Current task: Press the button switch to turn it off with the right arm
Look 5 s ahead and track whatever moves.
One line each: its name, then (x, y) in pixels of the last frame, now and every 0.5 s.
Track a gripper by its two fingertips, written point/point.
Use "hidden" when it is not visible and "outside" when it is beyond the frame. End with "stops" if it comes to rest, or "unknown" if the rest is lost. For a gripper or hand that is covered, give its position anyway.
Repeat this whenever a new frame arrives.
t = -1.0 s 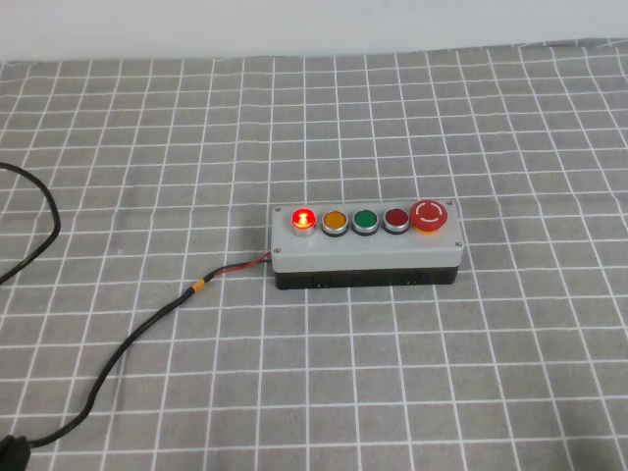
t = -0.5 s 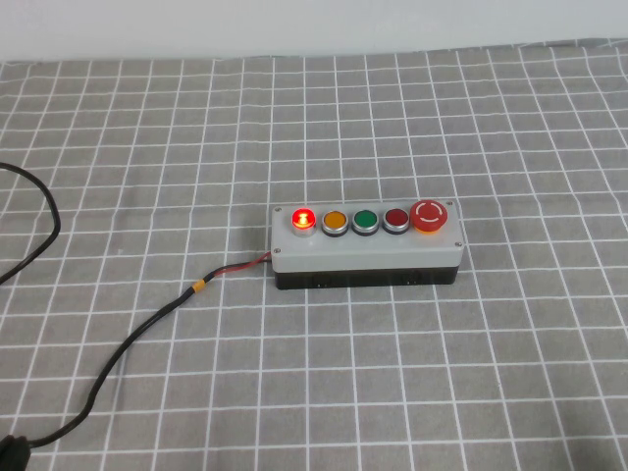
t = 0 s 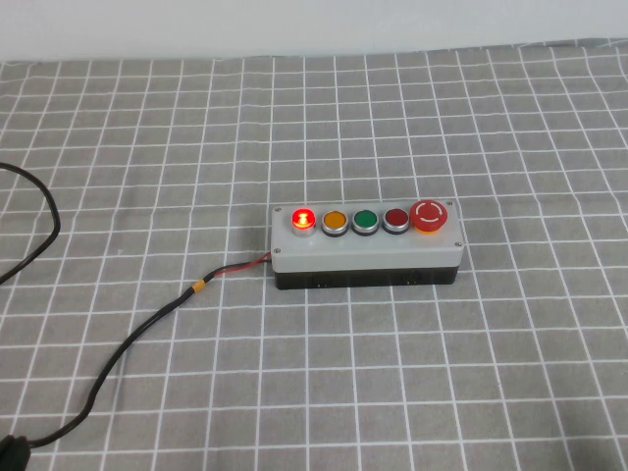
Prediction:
robot's right gripper: outside outside outside (611, 337)/(611, 337) (404, 259)/(404, 259) (298, 207)/(298, 207) (303, 212)/(303, 212) (303, 213)/(303, 213) (301, 219)/(301, 219) (316, 154)/(316, 154) (387, 13)/(387, 13)

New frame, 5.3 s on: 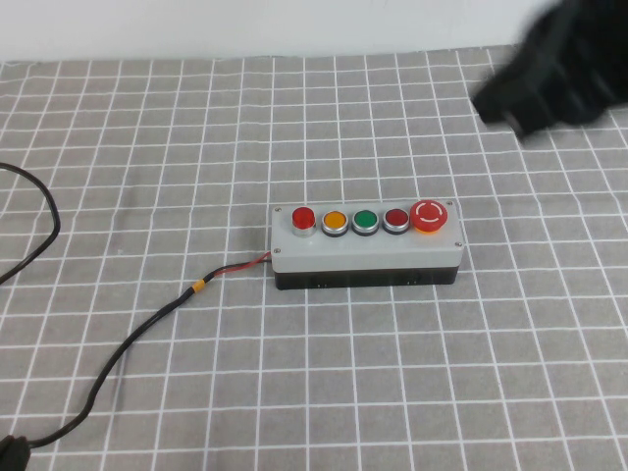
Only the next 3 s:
robot's right gripper: (489, 104)/(489, 104) outside outside outside outside outside outside

